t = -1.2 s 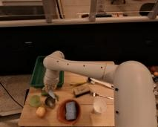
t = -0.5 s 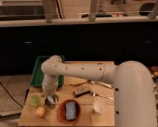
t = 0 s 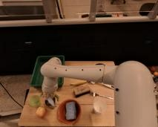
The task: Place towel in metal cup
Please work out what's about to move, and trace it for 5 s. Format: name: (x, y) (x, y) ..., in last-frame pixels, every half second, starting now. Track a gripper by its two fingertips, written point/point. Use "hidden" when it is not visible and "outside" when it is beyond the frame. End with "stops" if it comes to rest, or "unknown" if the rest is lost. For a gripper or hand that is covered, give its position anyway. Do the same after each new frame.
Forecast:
blue-grey towel: (50, 101) (50, 101) (51, 102) (50, 102) (50, 103) (49, 103) stops
robot gripper: (48, 101)/(51, 101) (47, 101)/(51, 101) (48, 101)/(51, 101) (44, 102)/(53, 102) (42, 101)/(55, 102) (39, 101)/(57, 101) (37, 100)/(58, 101) stops

